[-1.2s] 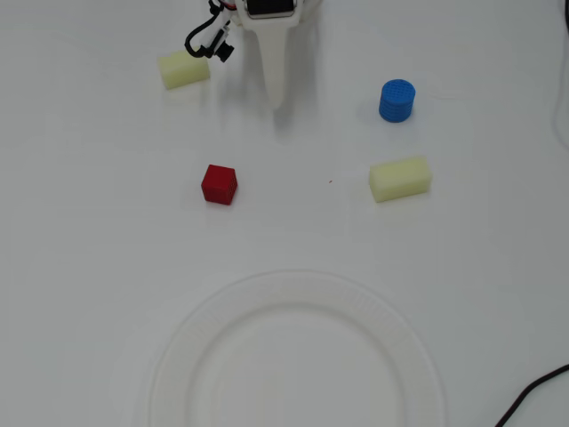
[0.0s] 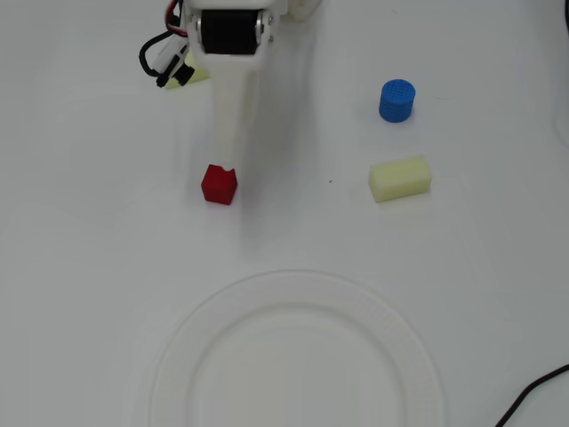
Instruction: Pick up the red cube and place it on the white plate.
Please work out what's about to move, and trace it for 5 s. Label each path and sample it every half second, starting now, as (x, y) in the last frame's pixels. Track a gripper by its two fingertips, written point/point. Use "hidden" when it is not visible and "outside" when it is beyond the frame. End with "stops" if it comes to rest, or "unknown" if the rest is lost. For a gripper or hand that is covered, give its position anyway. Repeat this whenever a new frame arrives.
red cube: (220, 184) (219, 183) (218, 182) (217, 181) (300, 96) (318, 101) (320, 211) (314, 322) (331, 425) stops
white gripper: (227, 169)/(242, 142) (219, 180)/(232, 153) (211, 192)/(223, 164) (204, 203)/(213, 174) (293, 106)/(299, 96) (309, 111)/(312, 101) (311, 229)/(313, 207) (295, 313)/(301, 284) (280, 262)/(289, 242) (262, 113)/(276, 119) (272, 113)/(280, 115)

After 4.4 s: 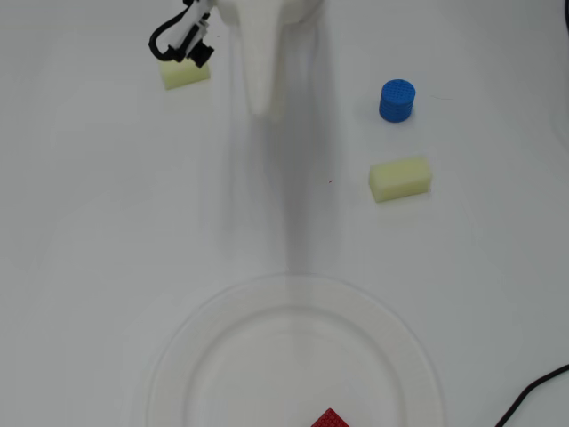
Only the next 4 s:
white gripper: (260, 113)/(275, 120) (270, 113)/(279, 116) (280, 112)/(283, 112) (286, 105)/(287, 105) stops

